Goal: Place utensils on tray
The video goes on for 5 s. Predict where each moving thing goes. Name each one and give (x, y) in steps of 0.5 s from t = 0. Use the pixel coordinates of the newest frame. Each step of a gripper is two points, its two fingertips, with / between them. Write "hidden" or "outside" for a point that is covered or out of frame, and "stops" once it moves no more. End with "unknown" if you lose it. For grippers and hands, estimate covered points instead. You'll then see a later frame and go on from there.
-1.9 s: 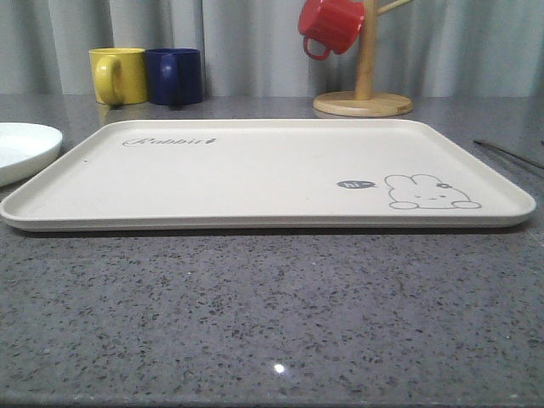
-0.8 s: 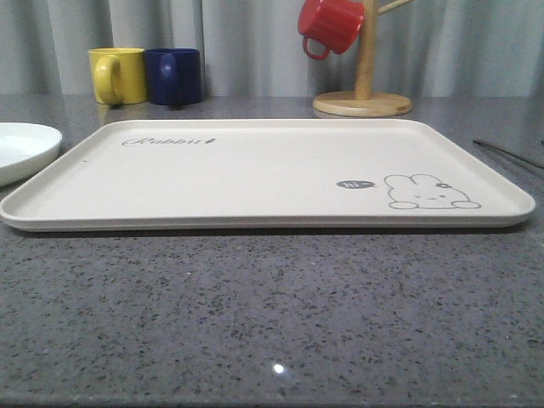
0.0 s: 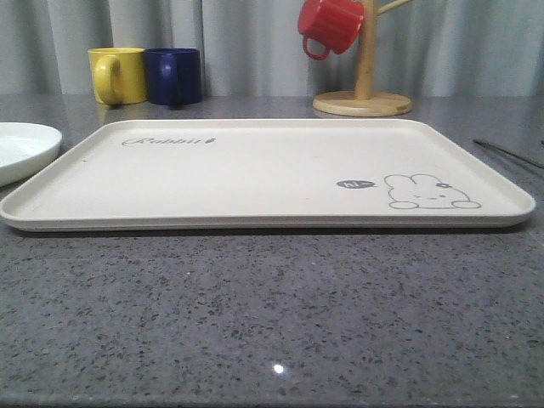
white round plate: (0, 156) (0, 156) (0, 156) (0, 156) (0, 155) (0, 153) (0, 100) (30, 43) (137, 63) (183, 126) (185, 144)
robot's left gripper: outside outside outside outside outside outside outside outside (53, 22)/(55, 21) (121, 98)/(122, 98) (116, 103)/(117, 102)

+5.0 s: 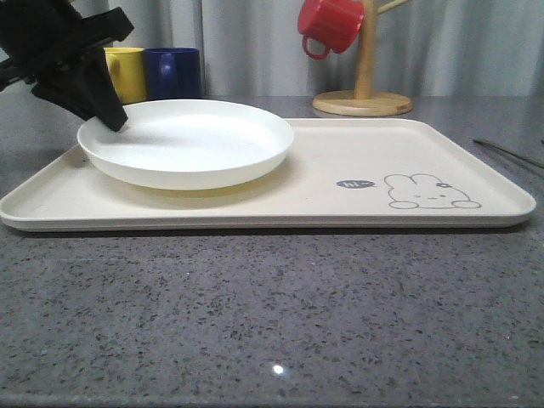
white round plate: (185, 144) (190, 162) stops
robot's left gripper: (116, 103)/(117, 102) (121, 129)/(127, 128) (110, 84)/(146, 73) outside outside stops

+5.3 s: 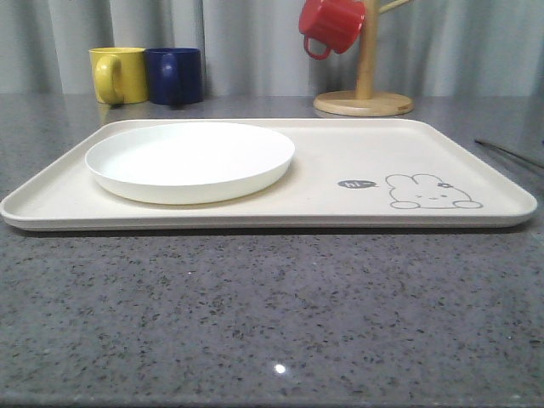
metal fork: (532, 167) (532, 167) (529, 154) (526, 141) (474, 135) (389, 132) (357, 140) (343, 153) (342, 173) stops
robot's right gripper: outside (528, 134)/outside (518, 171)/outside (537, 171)/(542, 171) (466, 87)/(471, 88) (358, 110)/(364, 111) (332, 138)/(338, 139) (329, 146)/(335, 147) (325, 164)/(335, 165) (316, 149)/(346, 154) (420, 39)/(453, 40)

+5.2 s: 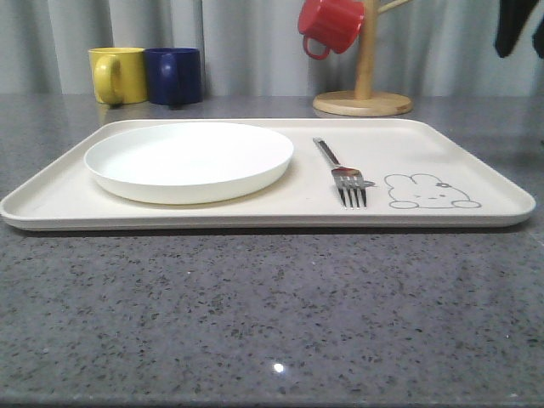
pair of metal chopsticks: hidden hidden hidden hidden hidden hidden (510, 88) (426, 124) (396, 150) (392, 163) (388, 172)
robot's right gripper: (503, 50)/(538, 50) outside outside outside outside outside (531, 79)/outside (396, 115)/(407, 116) (381, 138)/(393, 140) (378, 160)/(389, 161) (372, 162)/(394, 165)

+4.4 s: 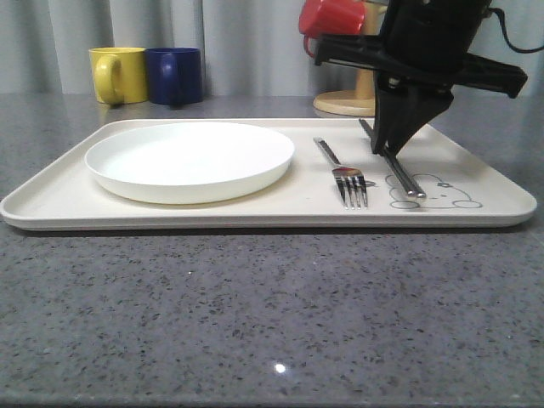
pair of metal chopsticks: (393, 161) (389, 170) stops
metal spoon: hidden hidden hidden hidden hidden hidden hidden hidden hidden (542, 70) (443, 143)
robot's right gripper: (378, 152)/(389, 154) (375, 163)/(391, 164) (371, 139)/(401, 142) (537, 89)/outside outside outside outside outside outside (542, 66)/outside (425, 133)/(432, 134)

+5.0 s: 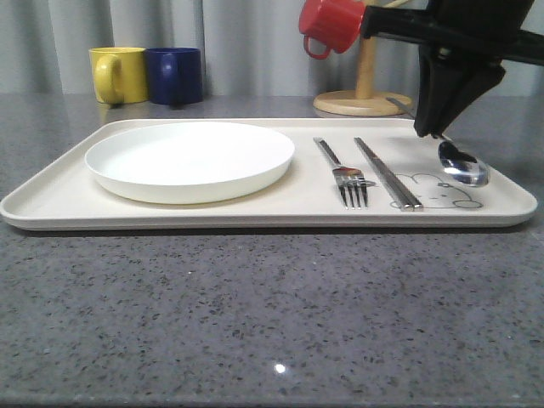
metal spoon: (443, 143) (436, 174) stops
robot's right gripper: (425, 133)/(432, 134) (419, 169)/(426, 169) (406, 168)/(439, 170) (479, 60)/(517, 62) outside outside stops

